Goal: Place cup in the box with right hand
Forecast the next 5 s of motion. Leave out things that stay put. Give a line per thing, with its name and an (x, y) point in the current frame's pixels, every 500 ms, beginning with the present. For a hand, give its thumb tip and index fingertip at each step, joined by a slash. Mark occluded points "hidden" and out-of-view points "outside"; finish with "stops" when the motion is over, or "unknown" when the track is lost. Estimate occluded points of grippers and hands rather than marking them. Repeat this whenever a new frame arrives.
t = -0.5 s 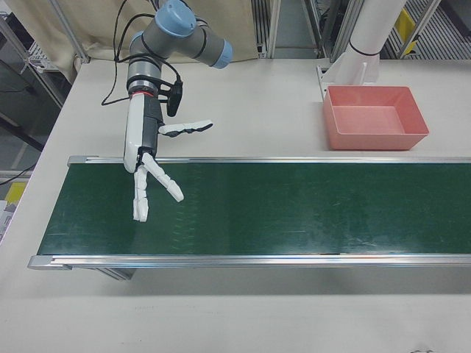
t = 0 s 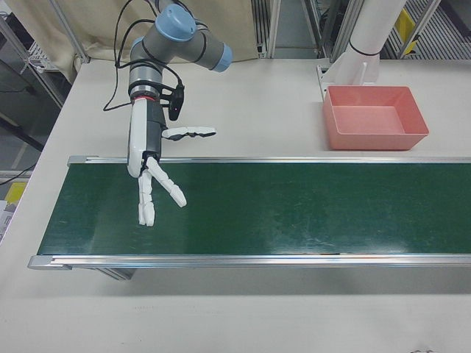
blue plastic cup: hidden hidden hidden hidden hidden hidden (470, 196) (431, 196) (388, 196) (339, 196) (290, 196)
robot hand: (215, 132)/(184, 205) (218, 141)/(190, 215) (221, 149)/(196, 225) (224, 154)/(201, 230) (227, 155)/(206, 229) (229, 155)/(209, 228) (230, 154)/(211, 227) (231, 153)/(213, 227) (231, 152)/(214, 227) (233, 153)/(216, 227) (234, 155)/(219, 227)

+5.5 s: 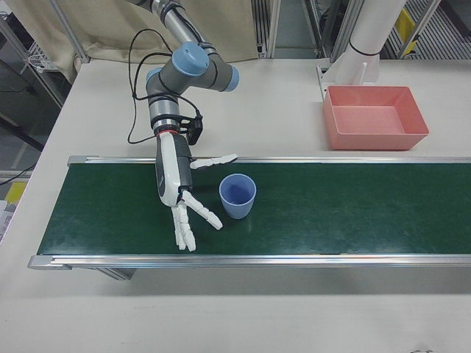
blue plastic cup: (238, 196) (223, 172) (219, 147) (292, 111) (365, 75) (373, 81) (361, 99) (344, 109) (339, 111) stops
robot hand: (236, 157)/(221, 227) (221, 148)/(227, 198) (215, 136)/(242, 168) (285, 100)/(317, 126) (354, 63)/(393, 85) (379, 50)/(413, 78) (390, 43)/(414, 83) (367, 47)/(388, 97) (319, 70)/(323, 134) (262, 101)/(244, 178) (225, 121)/(192, 207)

